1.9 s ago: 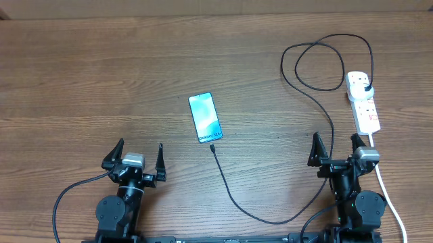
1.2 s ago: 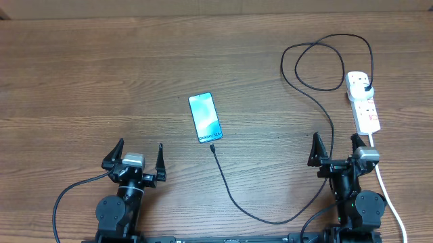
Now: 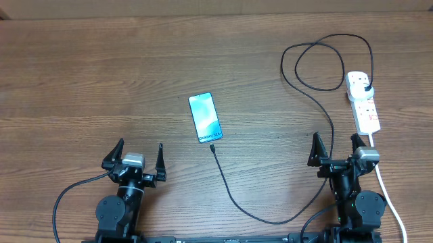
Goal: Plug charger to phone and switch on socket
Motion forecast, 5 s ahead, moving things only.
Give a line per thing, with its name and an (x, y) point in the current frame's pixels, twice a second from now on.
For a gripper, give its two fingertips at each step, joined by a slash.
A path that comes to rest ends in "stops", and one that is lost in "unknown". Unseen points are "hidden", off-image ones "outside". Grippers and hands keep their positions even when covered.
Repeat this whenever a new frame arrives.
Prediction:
robot's left gripper: (124, 140)/(161, 145) (124, 140)/(161, 145) (115, 133)/(155, 137) (102, 137)/(145, 139) (113, 125)/(155, 128) (171, 106)/(198, 106) (217, 117)/(217, 117) (218, 123)/(219, 123) (201, 130)/(202, 130) (180, 131)/(212, 123) (179, 130)/(212, 121)

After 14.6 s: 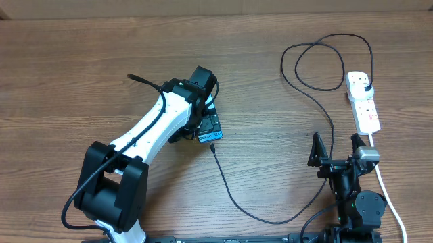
robot's left gripper: (180, 137)/(211, 130) (180, 137)/(211, 130) (180, 137)/(211, 130) (180, 137)/(211, 130) (181, 135)/(212, 127) (185, 125)/(213, 117) (188, 112)/(218, 108) (189, 123)/(218, 120) (189, 123)/(219, 120) (191, 125)/(221, 121) (192, 126)/(220, 120)

